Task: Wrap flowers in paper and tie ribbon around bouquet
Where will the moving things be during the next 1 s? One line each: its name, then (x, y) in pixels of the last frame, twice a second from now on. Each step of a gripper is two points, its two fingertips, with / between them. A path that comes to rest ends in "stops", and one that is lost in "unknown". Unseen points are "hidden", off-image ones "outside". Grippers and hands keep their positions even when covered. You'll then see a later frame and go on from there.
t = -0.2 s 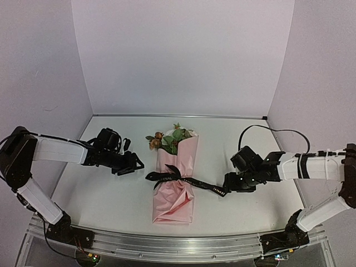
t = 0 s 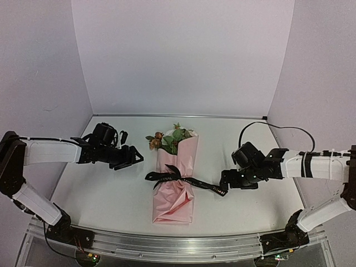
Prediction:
left gripper: (144, 160)/(143, 158) (142, 132)/(141, 131) (137, 125)/(137, 123)
right gripper: (222, 189)/(220, 185) (224, 176)/(222, 172) (233, 167)/(231, 163)

